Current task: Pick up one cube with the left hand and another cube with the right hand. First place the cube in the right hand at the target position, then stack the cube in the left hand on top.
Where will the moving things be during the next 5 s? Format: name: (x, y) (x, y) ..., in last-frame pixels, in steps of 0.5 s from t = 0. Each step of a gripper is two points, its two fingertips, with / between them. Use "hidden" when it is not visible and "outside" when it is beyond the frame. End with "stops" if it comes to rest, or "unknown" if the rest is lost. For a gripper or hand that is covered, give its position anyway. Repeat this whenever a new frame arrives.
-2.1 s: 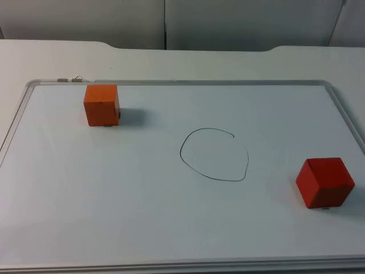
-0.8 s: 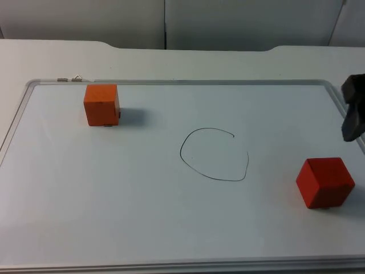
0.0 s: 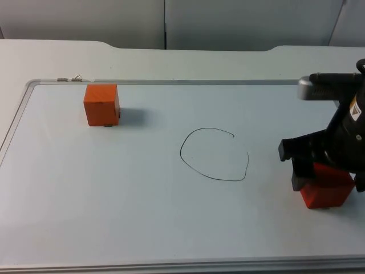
orange cube: (102, 105) (102, 105) (102, 105) (102, 105) (102, 105) (102, 105) (102, 105) (102, 105) (102, 105) (90, 43) hidden
robot's left gripper: outside outside outside outside outside (26, 38)/(86, 36) (64, 76)/(116, 75) (76, 104)/(124, 102) (87, 111)/(124, 110) (83, 78)/(112, 77) outside
robot's right gripper: (302, 186)/(352, 187) (310, 178)/(344, 180) outside outside stops

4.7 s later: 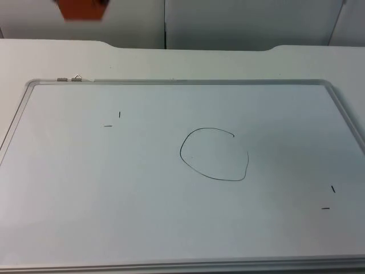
red cube: hidden hidden hidden hidden (269, 89) (236, 118) (220, 143) (220, 145) stops
robot's right gripper: outside outside outside outside (263, 86)/(294, 74) (215, 123)/(242, 113) (205, 155)/(229, 144) (205, 153)/(230, 142) (206, 153)/(231, 143) (190, 124)/(236, 107) outside

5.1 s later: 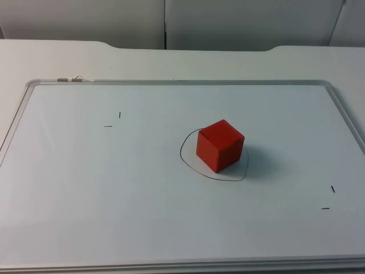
orange cube: hidden (98, 50) (213, 81) (224, 94) (226, 106) (224, 117) (224, 126) (228, 117) (223, 123) stops
robot's left gripper: outside (82, 51)/(112, 63) (202, 79)/(229, 94) (229, 100)/(253, 114) (215, 107)/(238, 122) (213, 118)/(235, 132) (220, 126)/(241, 142) (223, 117)/(244, 133) (218, 124)/(239, 141) (210, 118)/(249, 147) outside/(285, 1)

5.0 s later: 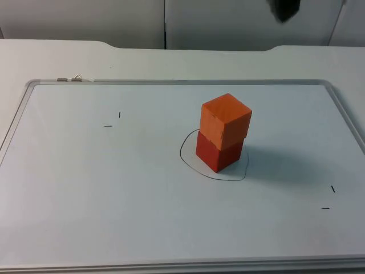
robot's left gripper: outside/(285, 1) outside outside stops

